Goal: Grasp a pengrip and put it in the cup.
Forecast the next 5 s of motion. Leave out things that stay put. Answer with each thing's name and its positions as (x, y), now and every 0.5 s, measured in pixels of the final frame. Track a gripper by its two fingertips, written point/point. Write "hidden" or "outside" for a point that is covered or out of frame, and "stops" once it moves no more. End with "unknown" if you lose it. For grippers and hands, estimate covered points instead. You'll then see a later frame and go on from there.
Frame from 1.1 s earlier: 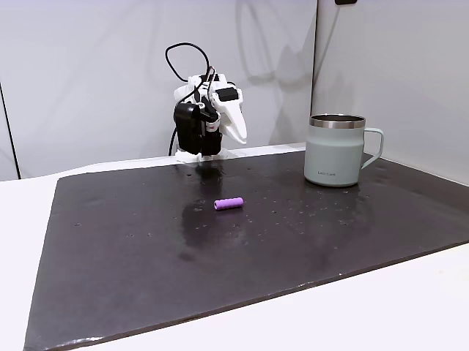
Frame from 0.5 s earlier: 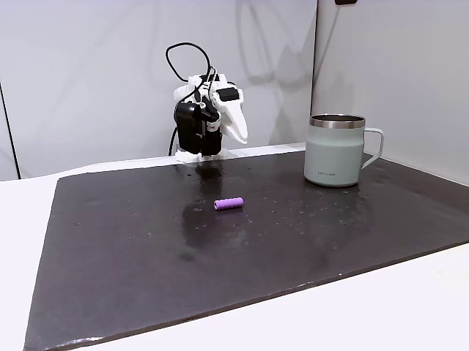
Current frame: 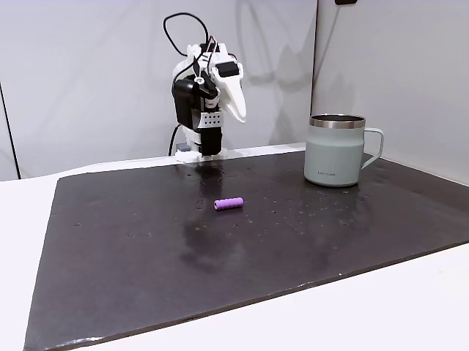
purple pen grip: (229, 203) (229, 203) (229, 203) (229, 203) (229, 203) (229, 203) (227, 201) (226, 176) (249, 146) (278, 117) (308, 88)
white robot gripper: (244, 117)/(244, 123) (242, 86)/(235, 105) (227, 102)/(219, 114) (226, 148)/(213, 147) (224, 185)/(211, 176) (236, 204)/(221, 192) (229, 207)/(224, 201) (226, 181)/(223, 177) (250, 150)/(246, 146) (281, 120)/(274, 116) (311, 89)/(303, 85)

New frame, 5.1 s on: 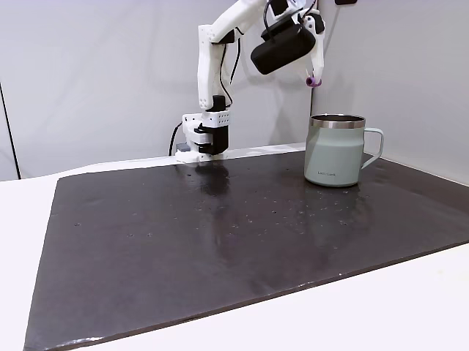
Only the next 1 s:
white robot gripper: (317, 83)/(309, 79) (345, 74)/(319, 85) (373, 65)/(329, 92)

